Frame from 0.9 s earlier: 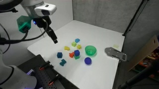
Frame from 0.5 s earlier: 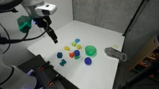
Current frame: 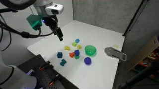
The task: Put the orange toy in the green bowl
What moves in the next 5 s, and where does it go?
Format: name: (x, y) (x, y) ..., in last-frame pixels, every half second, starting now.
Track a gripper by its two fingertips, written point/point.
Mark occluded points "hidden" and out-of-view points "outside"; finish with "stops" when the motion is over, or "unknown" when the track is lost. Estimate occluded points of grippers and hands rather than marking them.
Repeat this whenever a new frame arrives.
orange toy: (72, 55) (72, 55) (72, 55) (72, 55) (72, 55) (72, 55) (72, 55) (72, 55) (71, 54) (71, 49) (76, 46)
gripper: (61, 41)/(56, 35) (66, 39)/(61, 34) (69, 41)/(64, 36) (69, 47)/(65, 42) (70, 50)/(66, 46) (71, 52)/(67, 47) (71, 53)/(68, 49) (73, 56)/(70, 52) (73, 56)/(71, 53) (72, 50)/(71, 48) (76, 46)/(75, 44)

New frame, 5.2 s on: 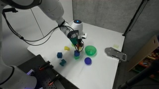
orange toy: (79, 46) (84, 48) (89, 50) (88, 50) (85, 51) (83, 52) stops
green bowl: (91, 50) (91, 50) (91, 50) (90, 50) (87, 51) (85, 51) stops
gripper: (80, 47)/(78, 45) (87, 49)/(86, 47) (90, 51)/(89, 49) (88, 51)/(87, 50) (85, 52)/(84, 51) (83, 53)/(81, 51) (85, 51)/(81, 46) (84, 44)/(80, 40) (80, 40)/(76, 36) (77, 35)/(71, 31) (74, 26)/(67, 23)

